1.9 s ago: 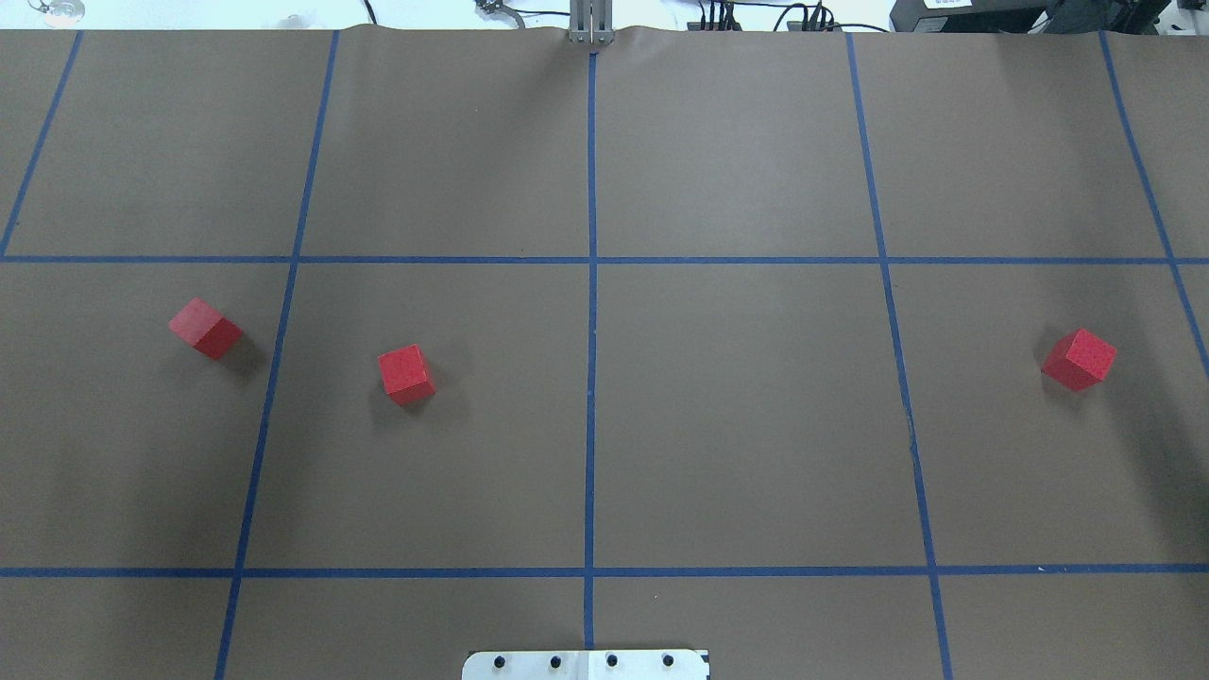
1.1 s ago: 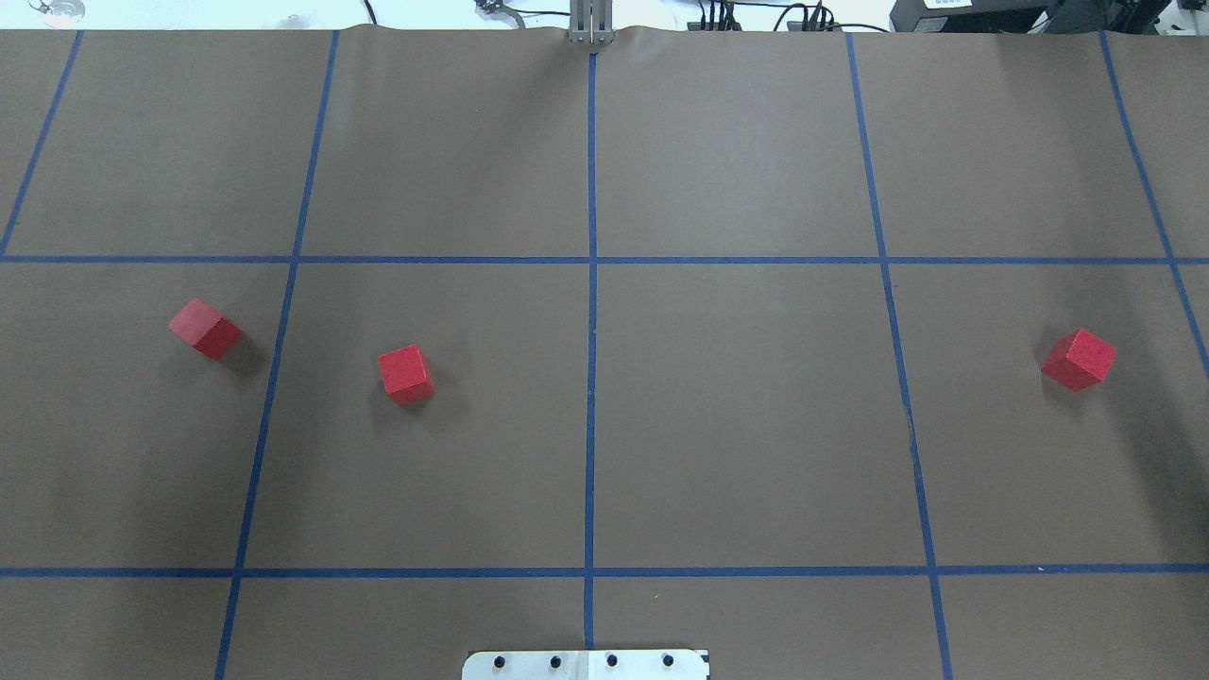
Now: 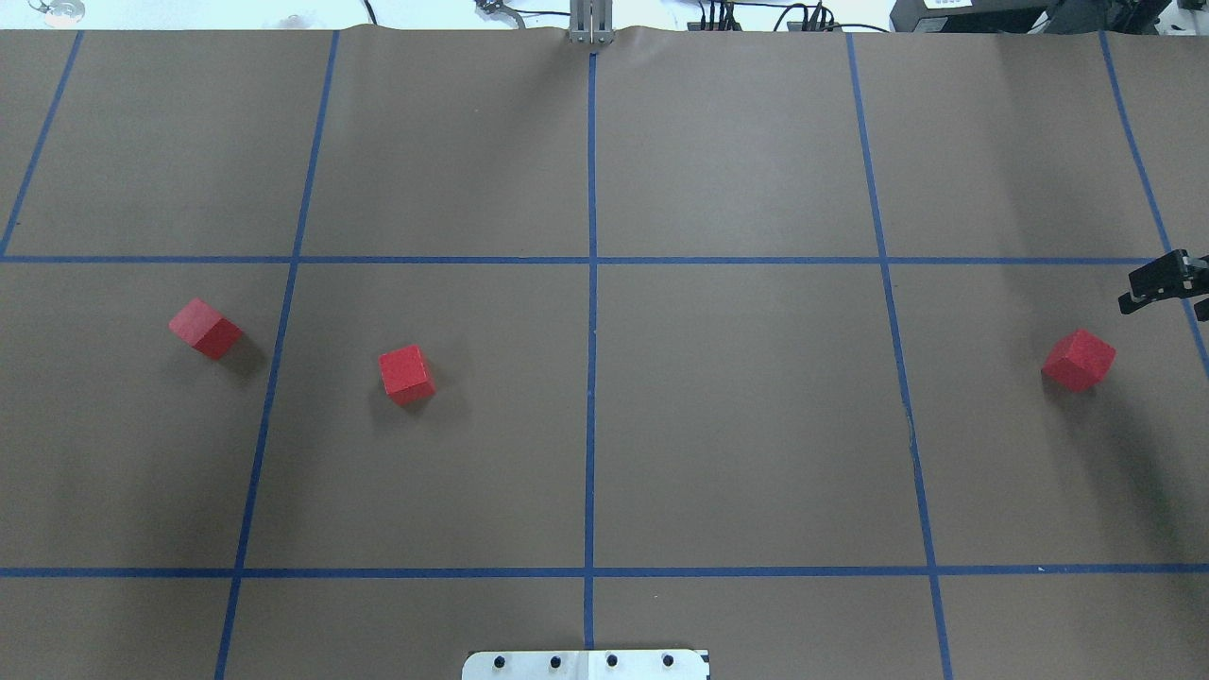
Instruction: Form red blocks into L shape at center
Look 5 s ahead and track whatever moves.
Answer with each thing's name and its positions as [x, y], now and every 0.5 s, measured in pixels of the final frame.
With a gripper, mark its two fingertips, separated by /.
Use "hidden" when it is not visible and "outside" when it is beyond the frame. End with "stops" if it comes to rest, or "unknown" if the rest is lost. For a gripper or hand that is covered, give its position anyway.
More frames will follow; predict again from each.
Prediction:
red cube block: [1079, 359] [1079, 359] [1079, 359] [1079, 359] [1075, 358] [1028, 321] [902, 294] [743, 303] [615, 326] [608, 333] [601, 341]
robot's right gripper: [1127, 308]/[1197, 314] [1075, 307]/[1146, 329] [1071, 329]/[1140, 357] [1065, 344]/[1133, 372] [1067, 353]/[1116, 373] [1016, 311]/[1054, 327] [858, 274]/[897, 289] [683, 309]/[725, 322] [594, 320]/[636, 327] [581, 327]/[621, 331] [582, 336]/[622, 339]

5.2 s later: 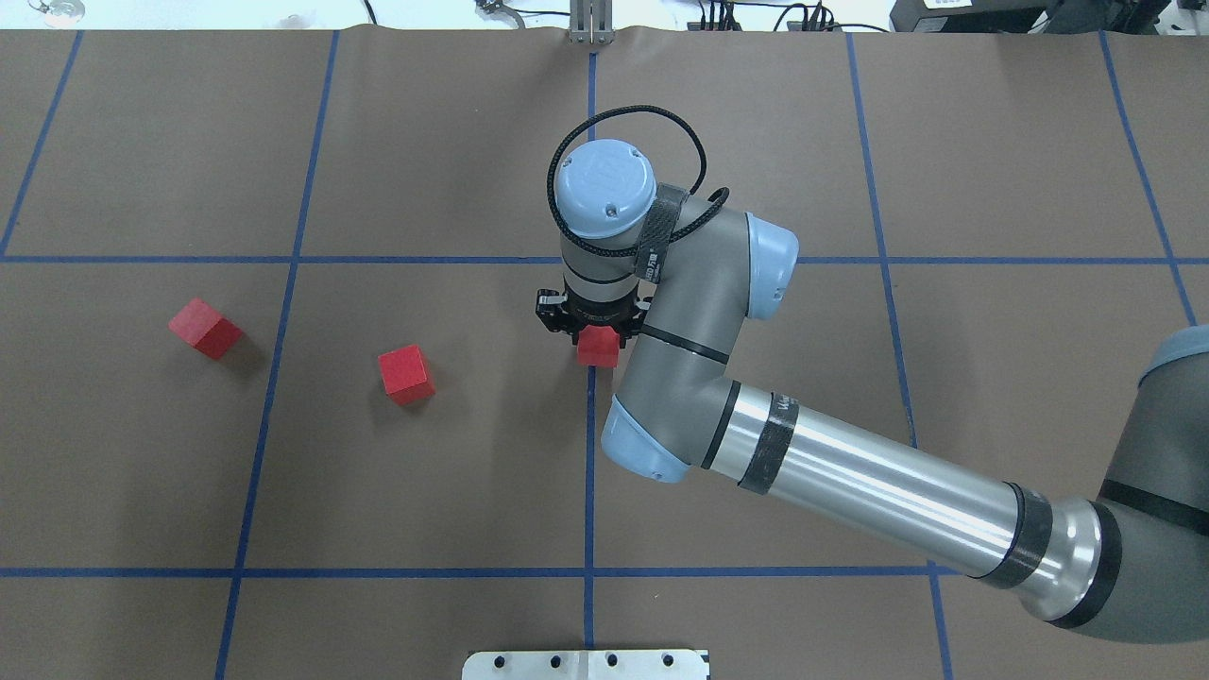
robot's left gripper: outside outside outside outside outside outside outside outside [172, 326]/[249, 312] [281, 359]/[359, 340] [330, 378]/[408, 358]
robot's right gripper: [581, 340]/[621, 343] [578, 350]/[617, 351] [577, 351]/[617, 353] [577, 354]/[616, 355] [576, 356]/[616, 357] [568, 354]/[623, 354] [554, 338]/[625, 338] [680, 296]/[757, 306] [826, 290]/[904, 299] [924, 281]/[1002, 284] [943, 283]/[1021, 285]

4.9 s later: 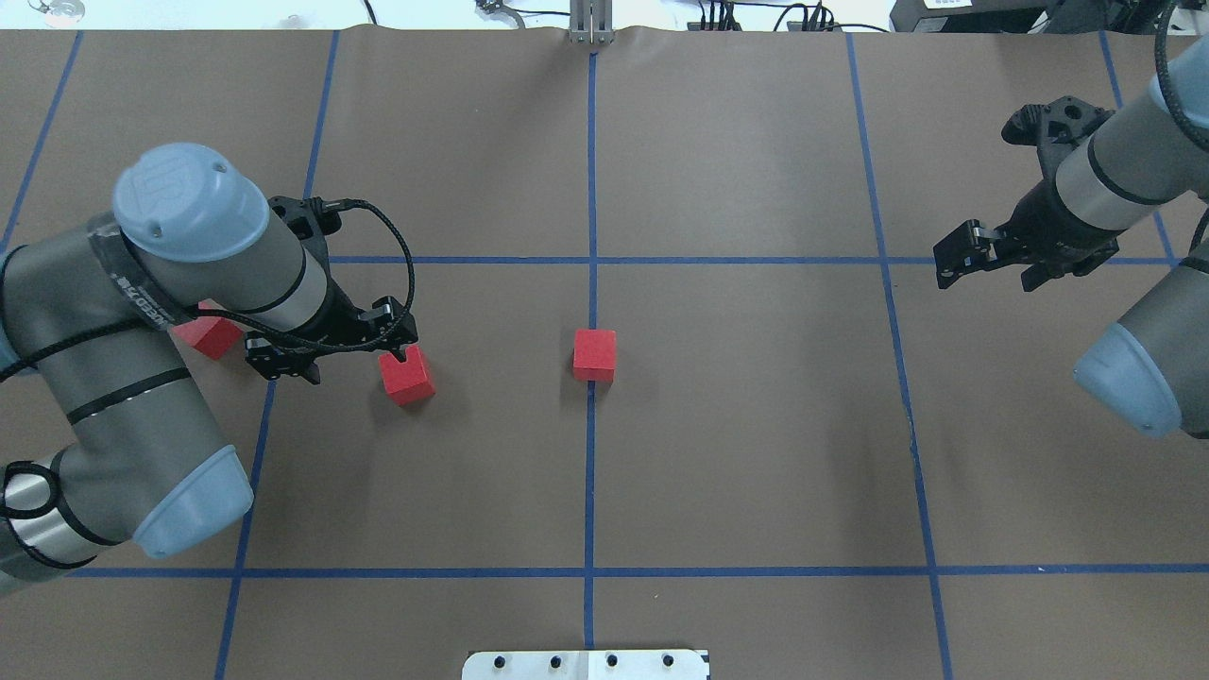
red cube block: [406, 374] [406, 374] [406, 374] [406, 374] [406, 374] [421, 357] [446, 331] [470, 305] [543, 281] [572, 290] [585, 298]
robot's left gripper: [322, 375]/[400, 355] [347, 381]/[423, 362] [368, 379]/[440, 362] [367, 380]/[438, 365] [373, 379]/[439, 365] [375, 379]/[436, 366] [392, 363]/[432, 355] [448, 301]/[489, 299] [530, 267]/[569, 271] [558, 281]/[597, 286] [570, 290]/[608, 295]

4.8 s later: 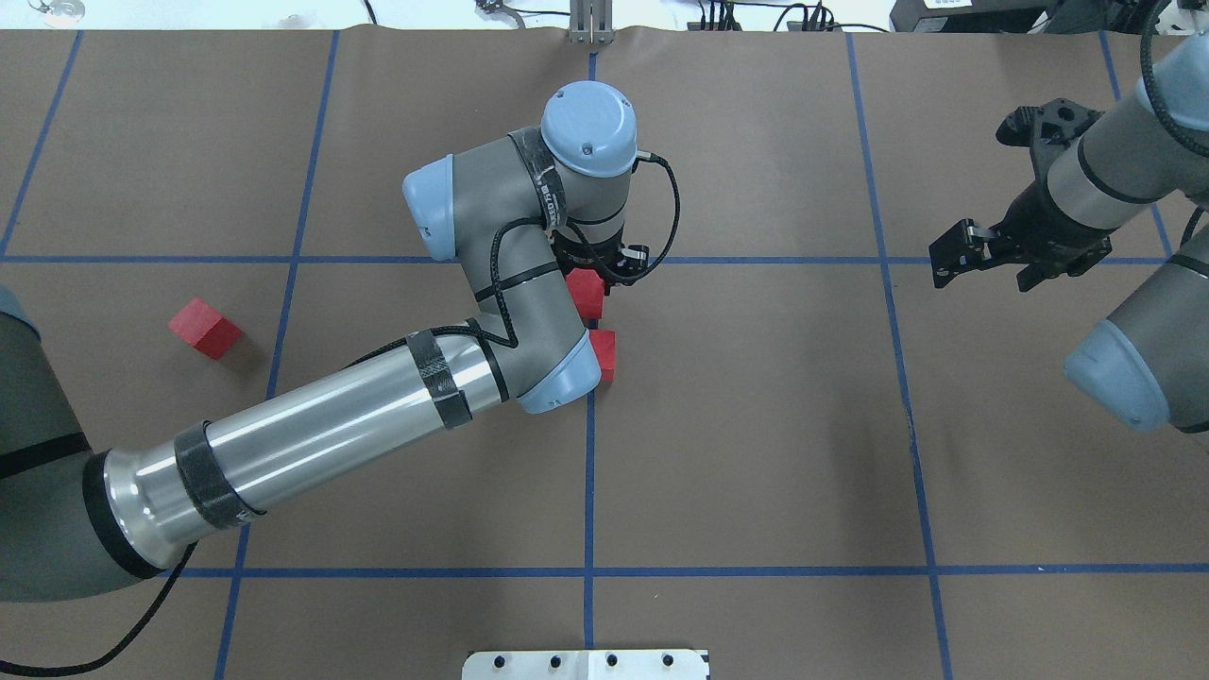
red cube block: [584, 295] [587, 302] [591, 309] [591, 310] stops
robot's left gripper: [567, 285]/[605, 290] [571, 294]/[609, 299] [575, 302]/[613, 307] [575, 305]/[614, 309] [575, 306]/[614, 311] [575, 308]/[613, 313] [574, 310]/[612, 315] [575, 313]/[613, 316] [572, 317]/[612, 321] [559, 314]/[624, 321] [560, 289]/[630, 294]

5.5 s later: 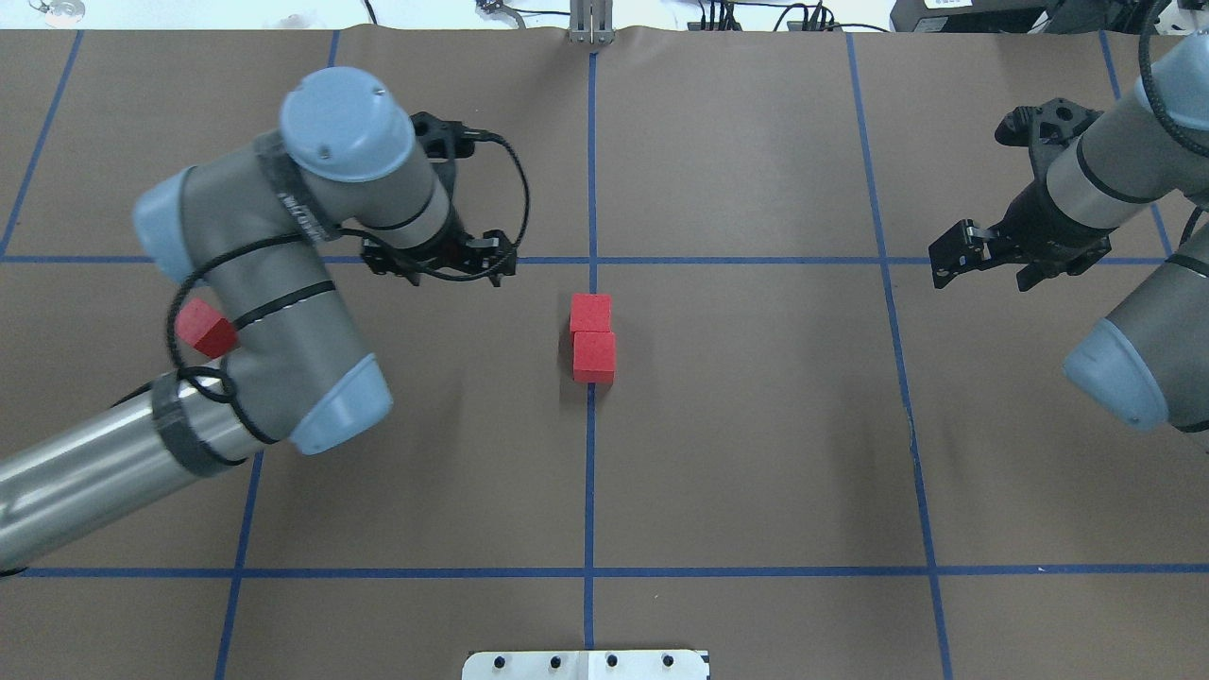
red cube block: [206, 329] [206, 329] [206, 329] [206, 329] [206, 329] [206, 329] [211, 324] [276, 303] [398, 288] [500, 279] [535, 279]
robot's left gripper: [417, 278]/[490, 279] [201, 277]/[278, 263] [132, 313]/[199, 273] [154, 316]/[209, 267] [162, 330]/[216, 281] [177, 338]/[217, 302] [181, 336]/[213, 307] [248, 308]/[276, 275] [397, 303]/[416, 267] [491, 296]/[503, 260] [518, 297]/[523, 261]

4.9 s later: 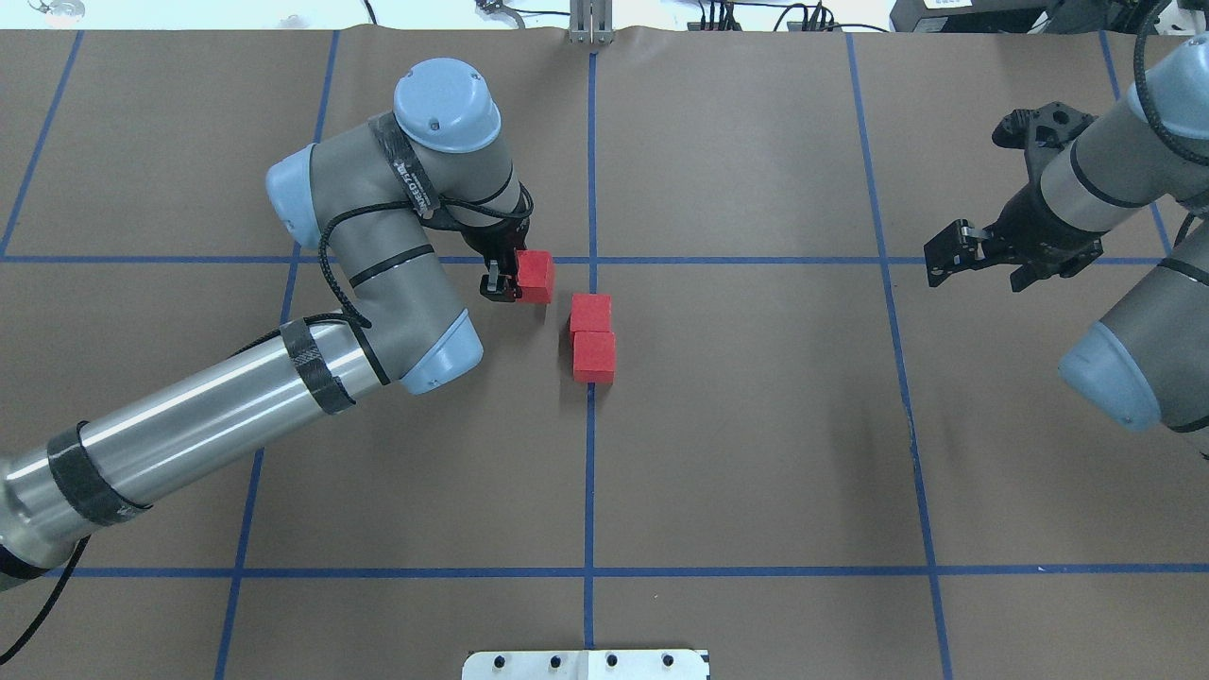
red cube block: [533, 276] [547, 294] [552, 308] [553, 312] stops
robot's left gripper: [515, 295]/[521, 259] [532, 315]/[535, 280] [536, 327]/[539, 292] [538, 331]/[540, 296] [538, 333]/[541, 298] [539, 336]/[542, 300] [540, 347]/[542, 292] [545, 349]/[548, 287] [454, 342]/[471, 275] [196, 335]/[251, 273] outside/[40, 254]
robot's right gripper: [933, 281]/[1010, 285] [934, 282]/[1011, 286] [935, 283]/[1011, 287] [935, 284]/[1011, 287] [936, 284]/[1012, 287] [936, 284]/[1012, 287] [936, 283]/[1012, 287] [935, 283]/[1011, 286] [939, 278]/[1016, 282] [980, 253]/[1058, 258] [1076, 249]/[1155, 246]

